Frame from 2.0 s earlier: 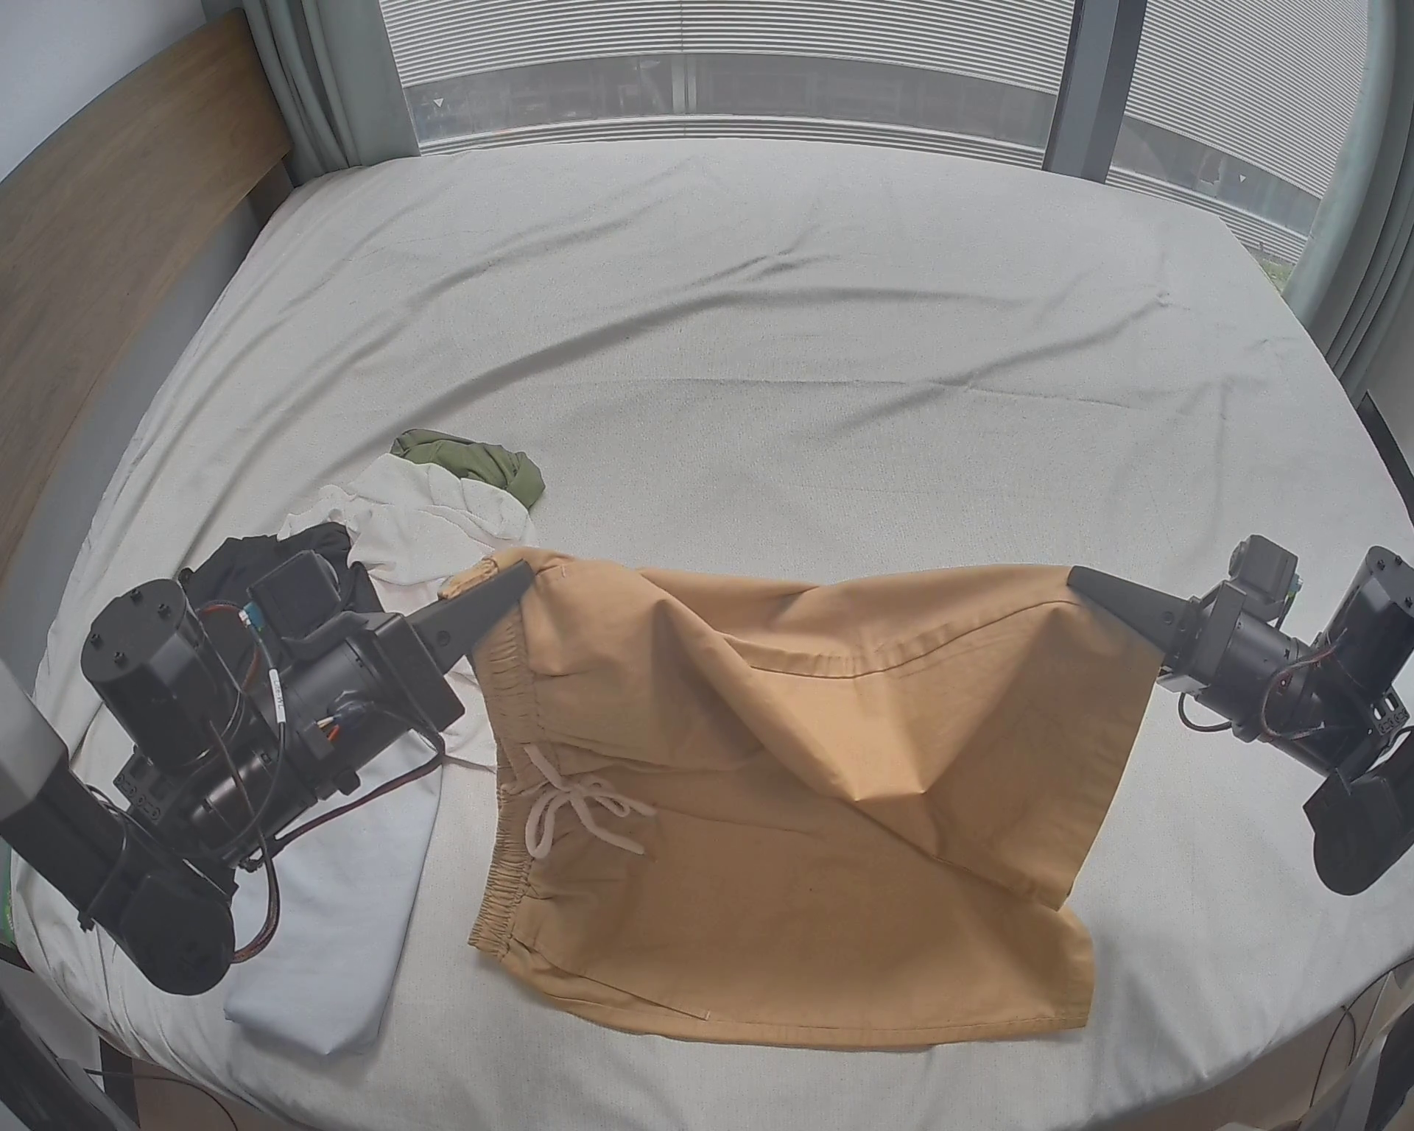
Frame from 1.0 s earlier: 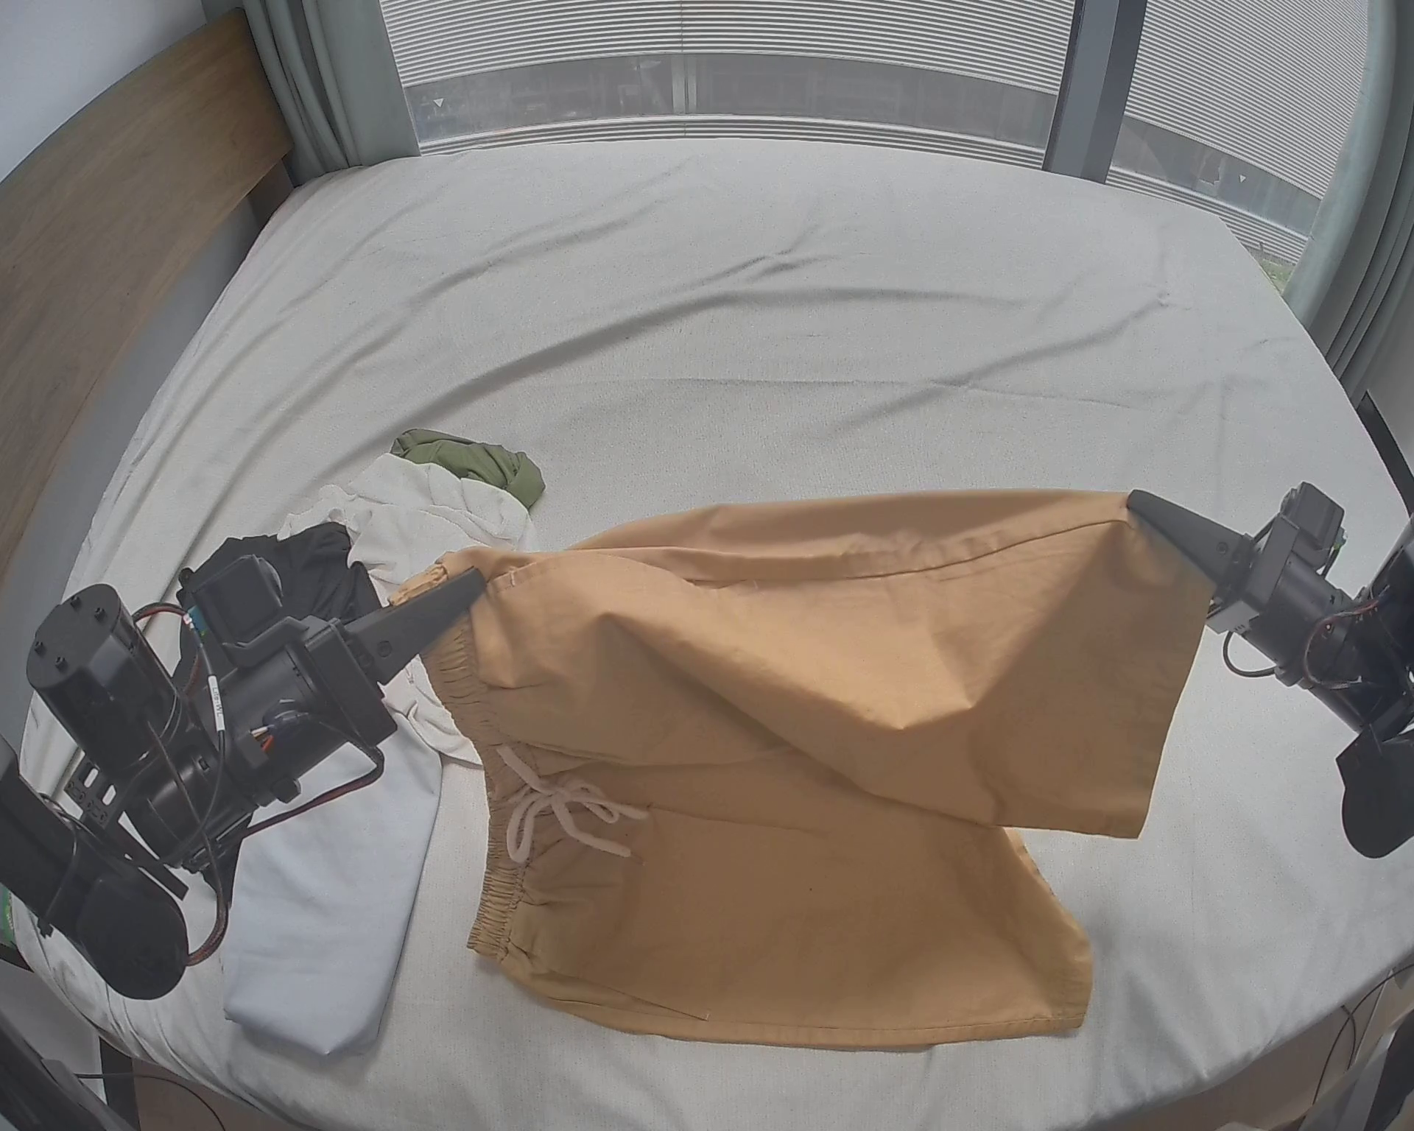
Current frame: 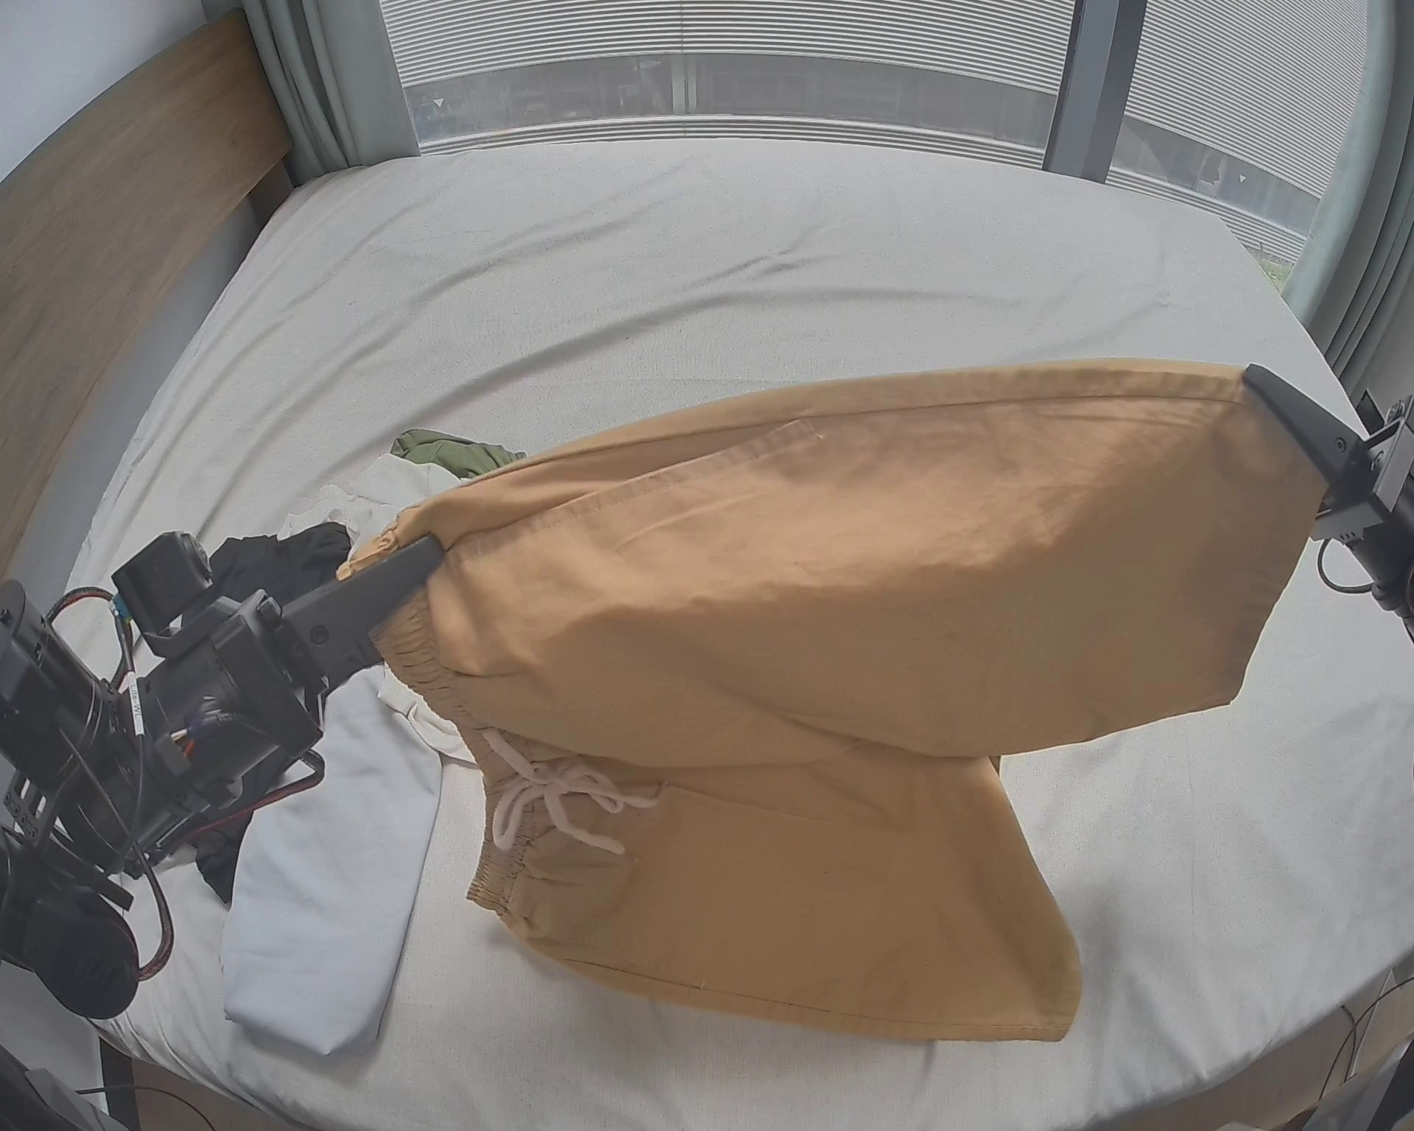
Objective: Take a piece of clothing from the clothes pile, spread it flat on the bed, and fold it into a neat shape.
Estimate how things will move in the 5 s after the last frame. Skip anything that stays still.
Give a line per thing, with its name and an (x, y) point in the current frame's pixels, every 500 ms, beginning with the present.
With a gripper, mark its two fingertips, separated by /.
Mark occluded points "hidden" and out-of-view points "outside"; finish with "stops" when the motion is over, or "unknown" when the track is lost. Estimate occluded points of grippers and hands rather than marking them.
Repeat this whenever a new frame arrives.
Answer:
tan drawstring shorts: (831, 676) (832, 679) (831, 683) (811, 688) (804, 697) (802, 702) (801, 702) (793, 713) (784, 738) stops
robot's left gripper: (425, 542)/(427, 542) (417, 540)/(419, 541) (417, 531)/(419, 532) (404, 509)/(406, 508) (450, 494)/(454, 493) (477, 499)/(481, 497) (496, 469)/(500, 467) (518, 476)/(522, 474) (501, 498)/(561, 456) (486, 566)/(552, 521) (468, 668)/(529, 648)
robot's right gripper: (1259, 362)/(1256, 365) (1267, 363)/(1264, 366) (1259, 381)/(1257, 384) (1213, 419)/(1211, 422) (1149, 412)/(1148, 415) (1129, 413)/(1128, 416) (1107, 406)/(1107, 409) (1102, 423)/(1102, 424) (1106, 415)/(1105, 451) (1112, 512)/(1121, 543) (1073, 646)/(1096, 652)

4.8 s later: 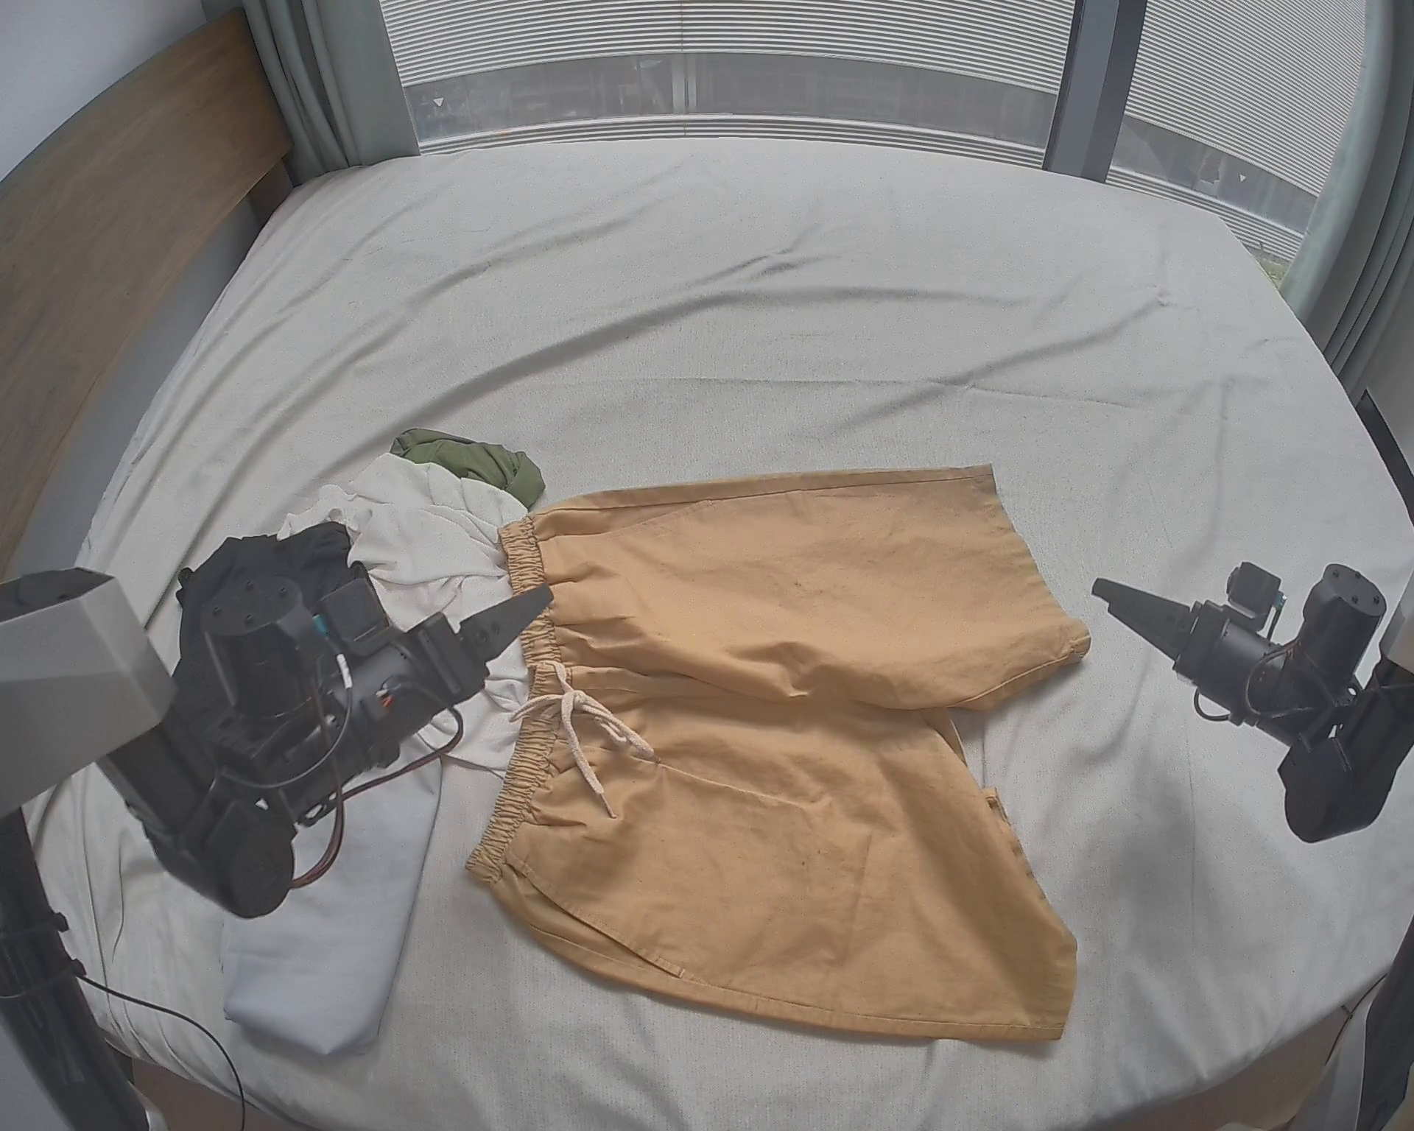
robot's left gripper: (476, 640)/(543, 608) (464, 687)/(525, 672) (468, 693)/(528, 678) (473, 695)/(534, 682) (481, 701)/(543, 689) (485, 707)/(547, 695) (491, 713)/(553, 702) (493, 715)/(555, 704) (493, 717)/(557, 707) (494, 719)/(557, 708) (496, 731)/(560, 719)
robot's right gripper: (1097, 592)/(1114, 609) (1033, 729)/(1062, 727) (998, 773)/(1028, 777) (976, 788)/(998, 806) (982, 795)/(983, 796) (990, 769)/(1005, 783) (989, 740)/(1003, 785) (997, 757)/(998, 759) (1028, 732)/(1028, 735) (1080, 695)/(1081, 698) (1104, 687)/(1105, 690)

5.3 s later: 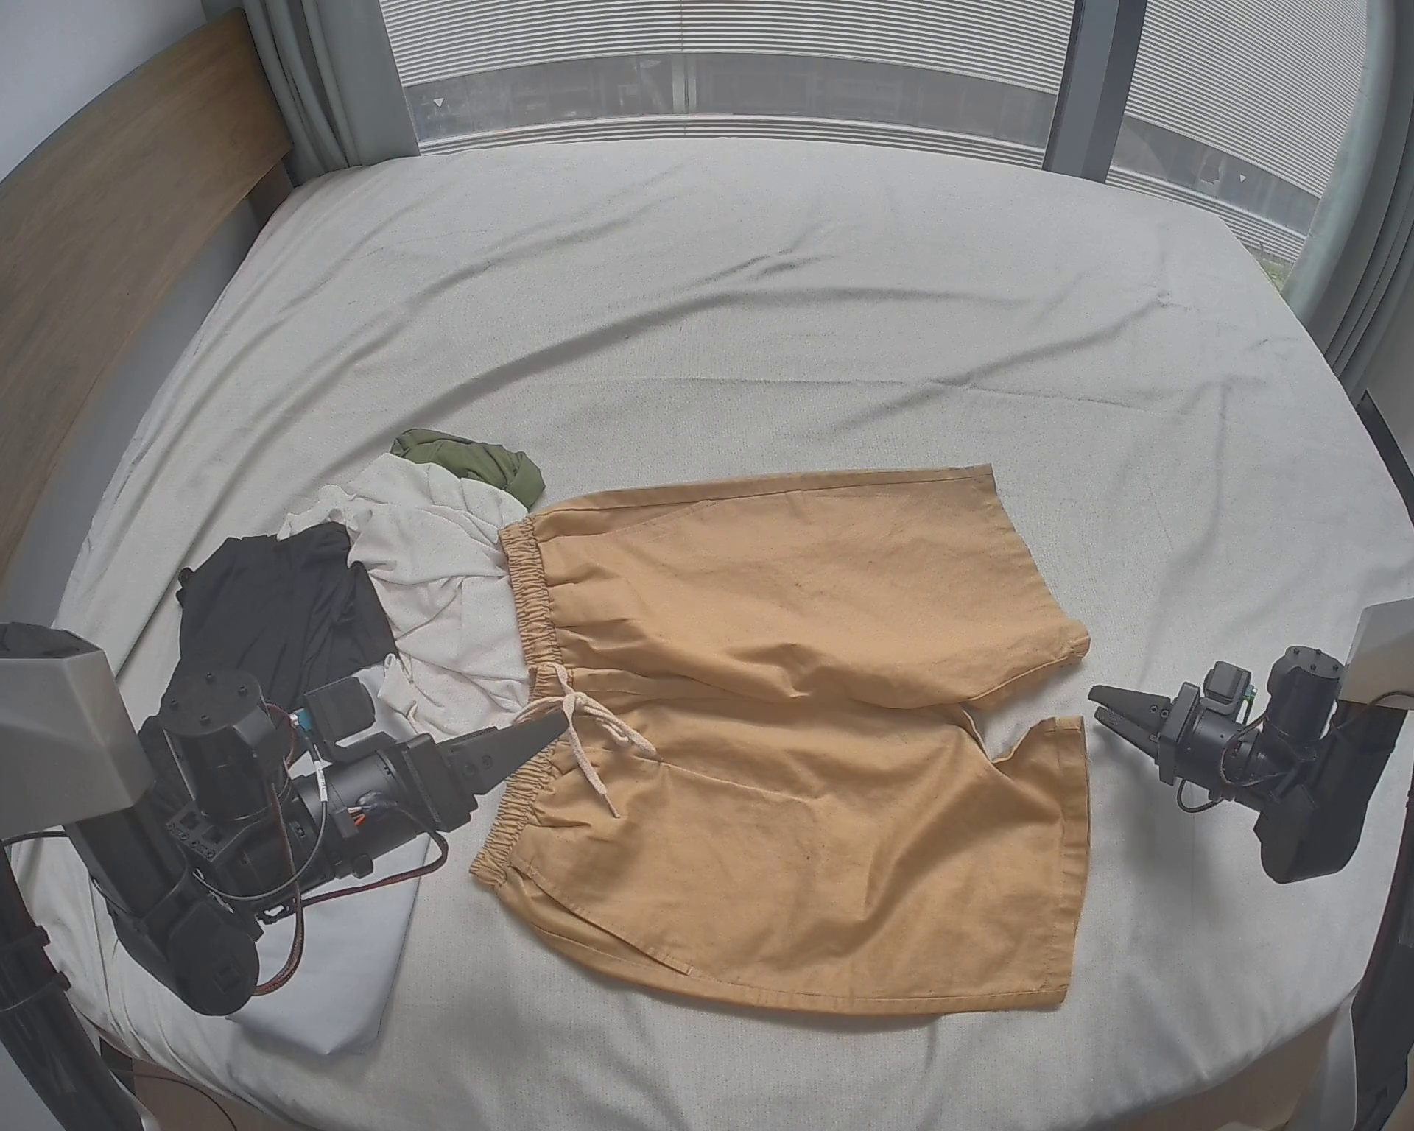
robot's left gripper: (495, 730)/(560, 719) (495, 729)/(560, 718) (497, 734)/(561, 722) (497, 754)/(561, 743) (465, 809)/(534, 808) (450, 866)/(524, 867) (463, 885)/(536, 879) (476, 874)/(549, 865) (511, 863)/(518, 862) stops
robot's right gripper: (1092, 685)/(1100, 711) (1046, 717)/(1062, 741) (1068, 714)/(1069, 715) (1088, 702)/(1089, 703) (1086, 683)/(1098, 701) (1133, 602)/(1148, 635) (1131, 594)/(1145, 626) (1130, 594)/(1145, 626) (1126, 605)/(1140, 637) (1096, 682)/(1119, 698) (1075, 817)/(1110, 813)

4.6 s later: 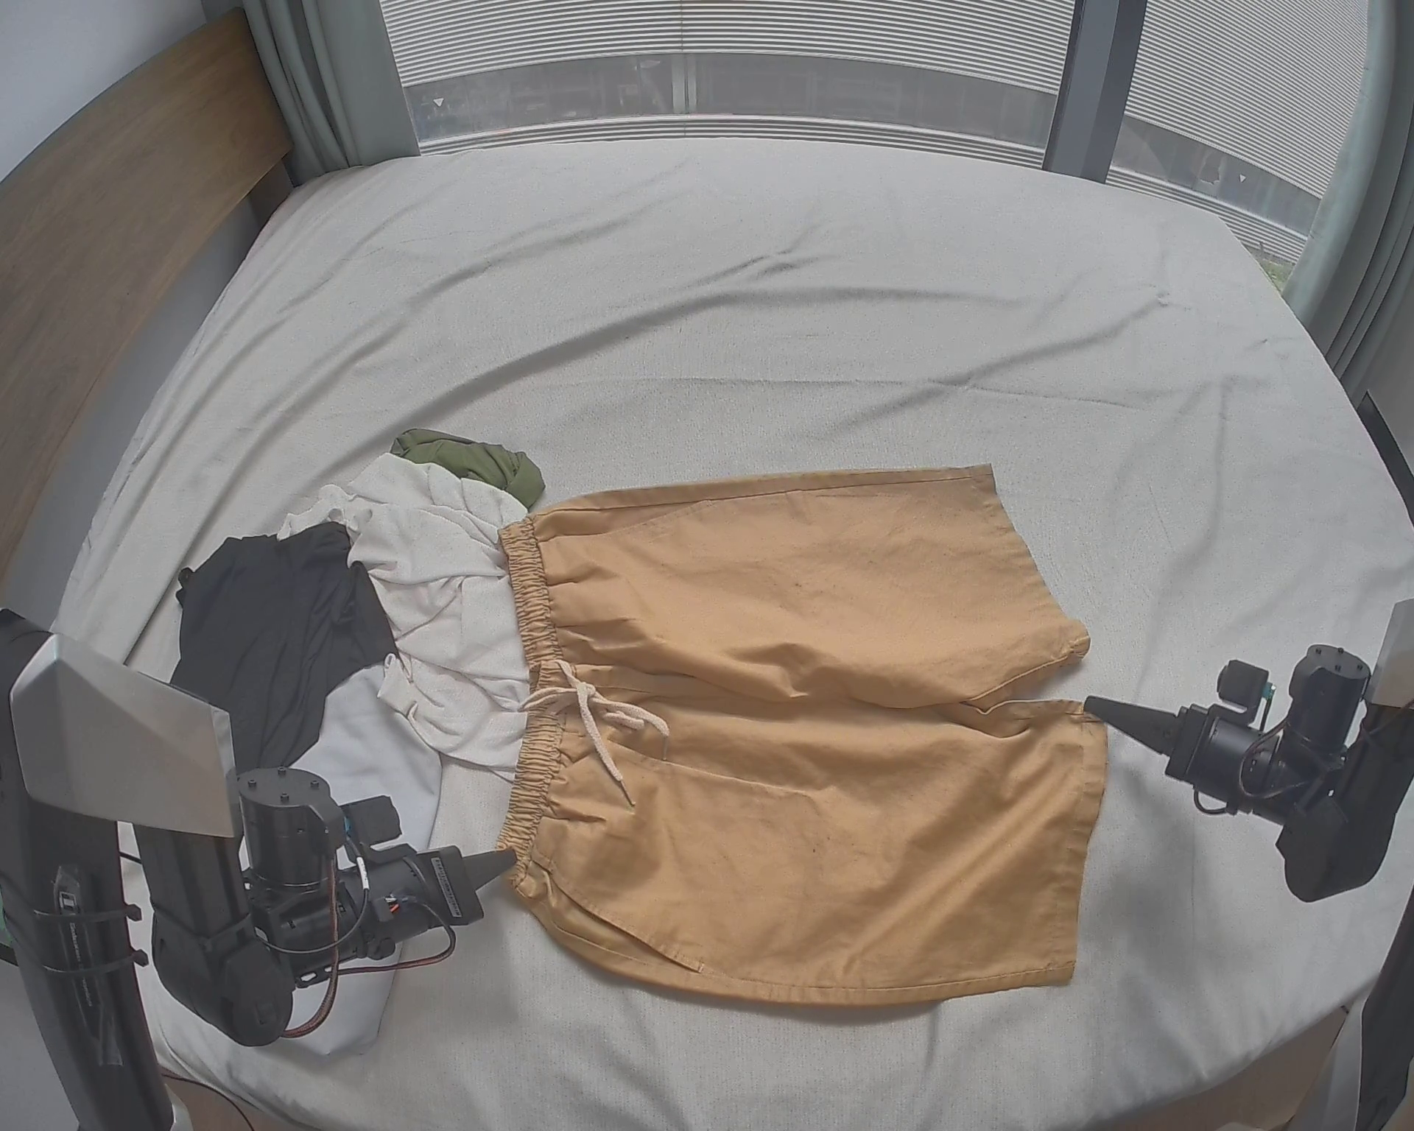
tan drawstring shorts: (804, 733) (804, 733) (804, 733) (804, 736) (804, 739) (804, 745) (806, 757) (806, 766) (806, 765) (804, 745) (805, 713)
robot's left gripper: (506, 857)/(511, 856) (510, 859)/(515, 858) (511, 859)/(516, 858) (509, 856)/(515, 856) (509, 856)/(514, 856) (497, 914)/(503, 914) (474, 937)/(479, 937) (481, 971)/(487, 971) (486, 934)/(491, 935) (494, 886)/(499, 886) (506, 808)/(511, 807)
robot's right gripper: (1086, 719)/(1114, 728) (1074, 841)/(1110, 834) (1041, 923)/(1085, 909) (1017, 967)/(1061, 954) (1039, 973)/(1042, 972) (1052, 976)/(1054, 976) (1060, 998)/(1063, 998) (1071, 1005)/(1074, 1005) (1075, 975)/(1078, 974) (1087, 876)/(1089, 875) (1095, 800)/(1097, 799)

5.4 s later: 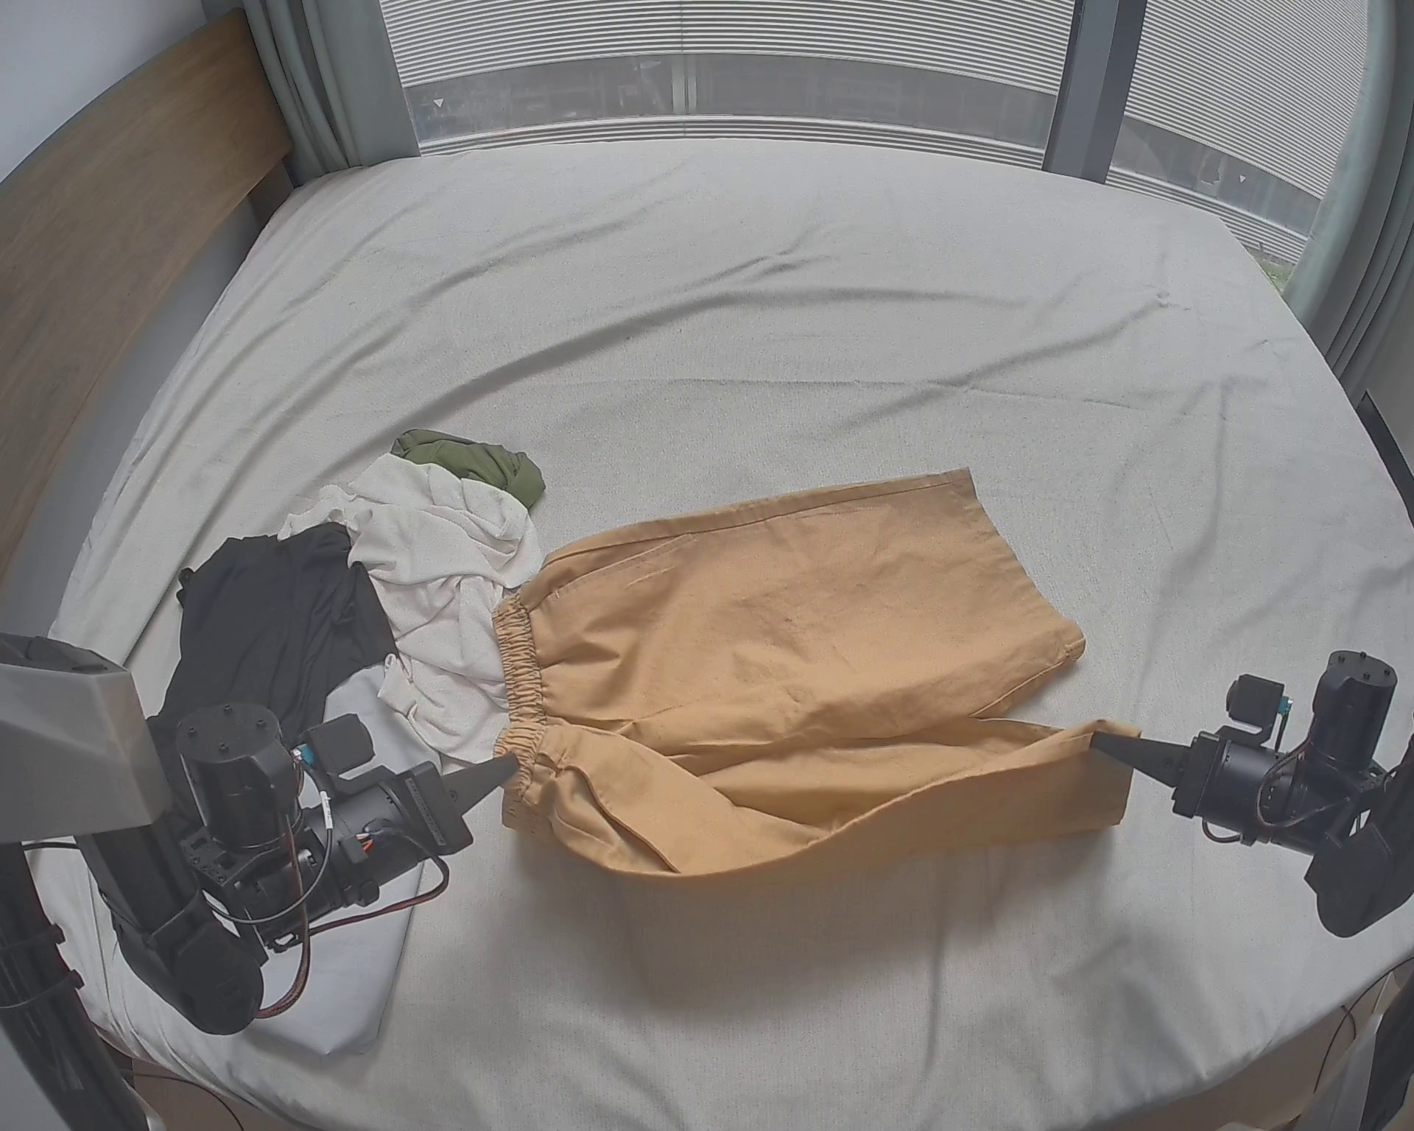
tan drawstring shorts: (806, 687) (812, 668) (818, 649) (821, 633) (815, 629) (809, 624) (805, 620) (806, 616) (789, 627) stops
robot's left gripper: (507, 758)/(512, 756) (501, 709)/(505, 706) (490, 663)/(495, 659) (482, 633)/(486, 630) (471, 628)/(475, 624) (471, 617)/(475, 613) (478, 611)/(482, 607) (481, 609)/(487, 603) (434, 607)/(490, 553) (425, 590)/(481, 533) (431, 602)/(485, 548)
robot's right gripper: (1098, 725)/(1100, 726) (1102, 628)/(1104, 629) (1094, 549)/(1095, 550) (1082, 486)/(1083, 488) (1055, 453)/(1057, 454) (1024, 449)/(1025, 451) (1014, 442)/(1016, 443) (1002, 441)/(1005, 442) (985, 410)/(1024, 438) (997, 417)/(1035, 446) (1030, 583)/(1061, 590)

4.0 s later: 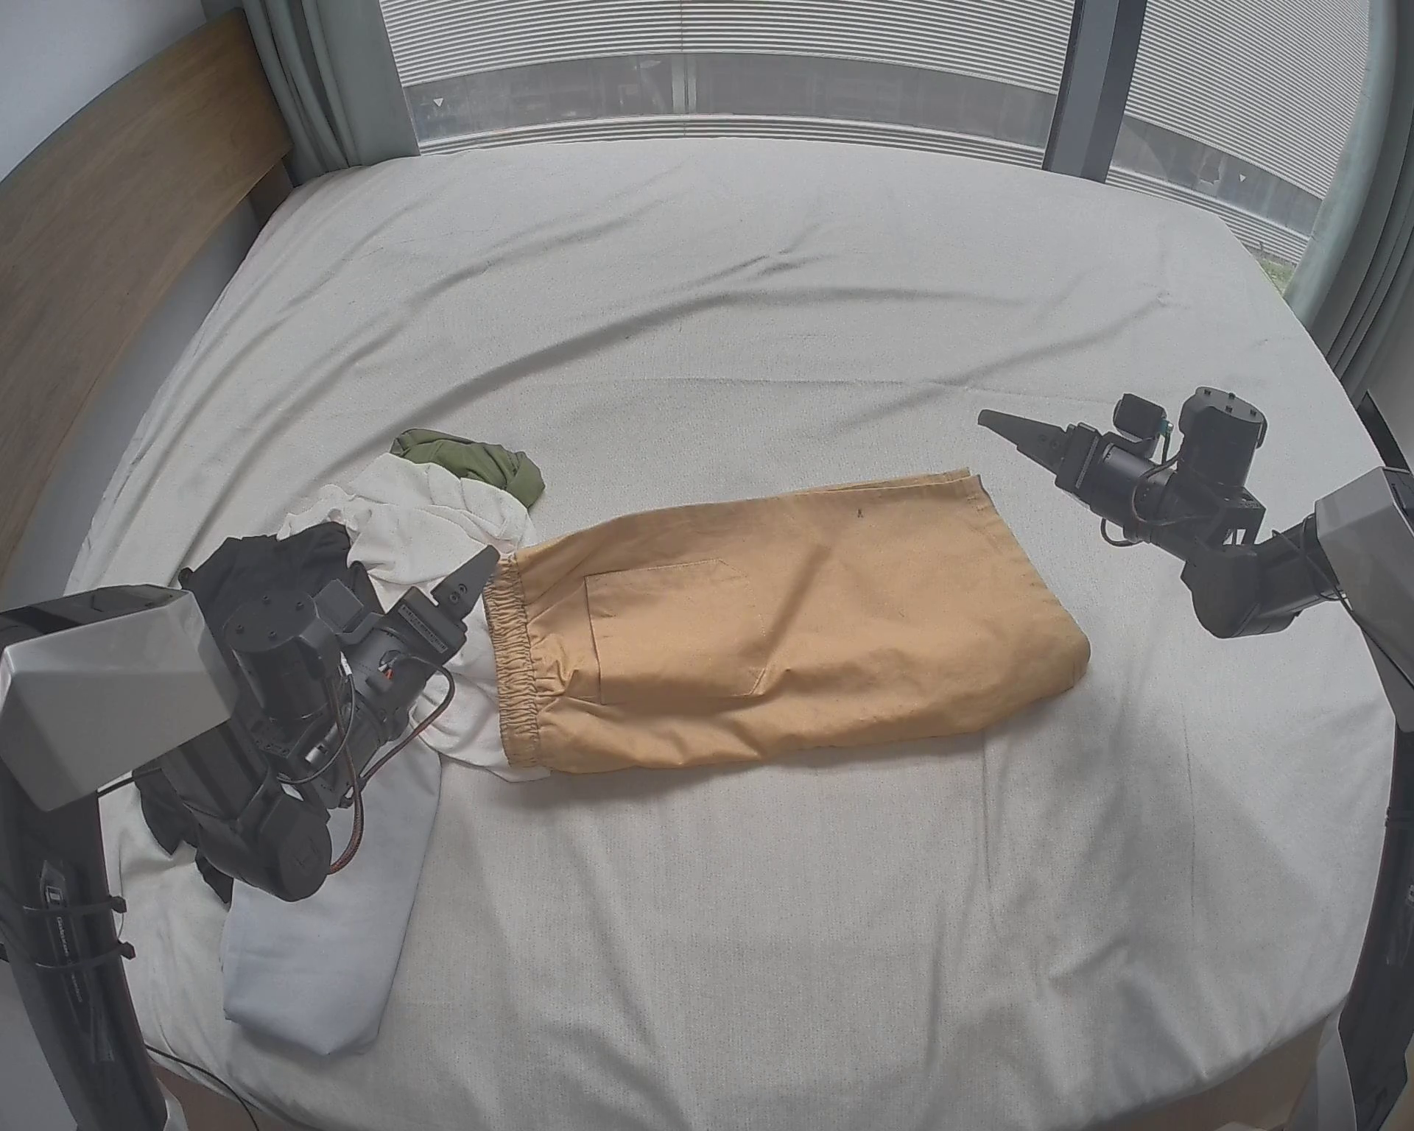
robot's left gripper: (434, 607)/(490, 553) (425, 590)/(481, 533) (431, 602)/(485, 548) (436, 643)/(496, 601) stops
robot's right gripper: (985, 410)/(1024, 438) (997, 417)/(1035, 446) (1030, 583)/(1061, 590) (998, 694)/(1030, 700) (932, 709)/(974, 720) (926, 679)/(972, 694) (904, 669)/(953, 686) (862, 650)/(920, 668) (893, 673)/(900, 675) (920, 699)/(927, 700) (911, 702)/(931, 704)

